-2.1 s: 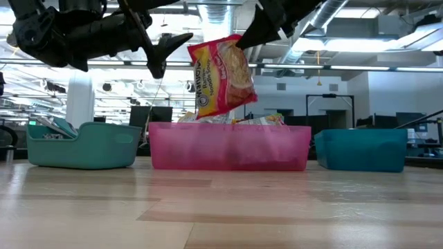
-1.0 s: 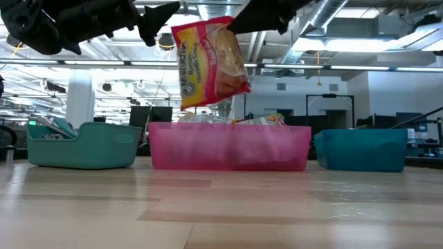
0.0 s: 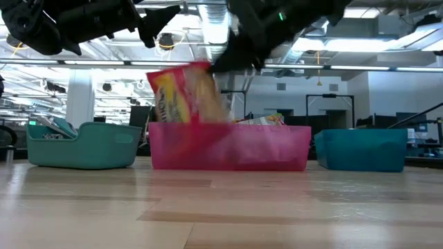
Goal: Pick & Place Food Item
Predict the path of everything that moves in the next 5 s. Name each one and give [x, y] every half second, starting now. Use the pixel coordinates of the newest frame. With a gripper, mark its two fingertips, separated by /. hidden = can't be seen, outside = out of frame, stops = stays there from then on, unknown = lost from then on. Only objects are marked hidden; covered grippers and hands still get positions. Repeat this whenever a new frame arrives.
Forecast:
red and yellow ramen packet: [188, 109] [191, 122] [193, 126] [195, 128] [195, 128] [195, 127] [199, 126] stops
robot's left gripper: [179, 7]/outside [179, 7]/outside [179, 7]/outside [179, 7]/outside [179, 7]/outside [179, 7]/outside [179, 7]/outside [179, 20]/[178, 2] [174, 42]/[180, 31] [176, 64]/[179, 60] [179, 72]/[179, 72]
robot's right gripper: [208, 73]/[208, 73] [214, 94]/[214, 94] [224, 103]/[224, 103] [227, 106]/[227, 106] [227, 106]/[227, 106] [226, 104]/[230, 104] [232, 81]/[236, 83] [241, 80]/[245, 81] [246, 87]/[246, 87] [245, 93]/[245, 93] [229, 65]/[229, 65]

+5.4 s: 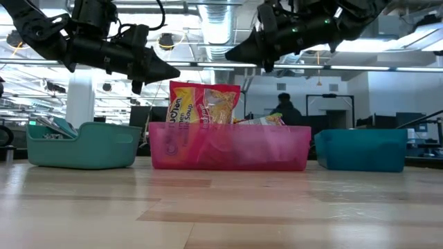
robot's left gripper: [179, 74]/[179, 73] [179, 75]/[179, 74] [166, 42]/[166, 42] [140, 10]/[140, 9] outside outside outside [116, 17]/[116, 16] [124, 52]/[124, 52] [129, 72]/[129, 72] [131, 89]/[131, 89]
robot's right gripper: [226, 56]/[226, 56] [225, 54]/[225, 54] outside outside outside outside outside [349, 17]/[349, 17] [340, 51]/[340, 51] [340, 75]/[340, 75] [340, 76]/[340, 76]

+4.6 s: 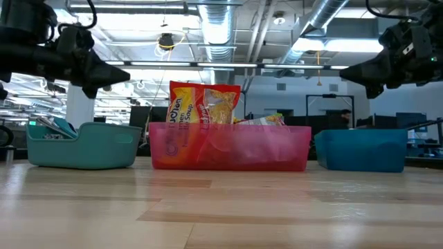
robot's left gripper: [130, 77]/[130, 76] [131, 91]/[131, 90] stops

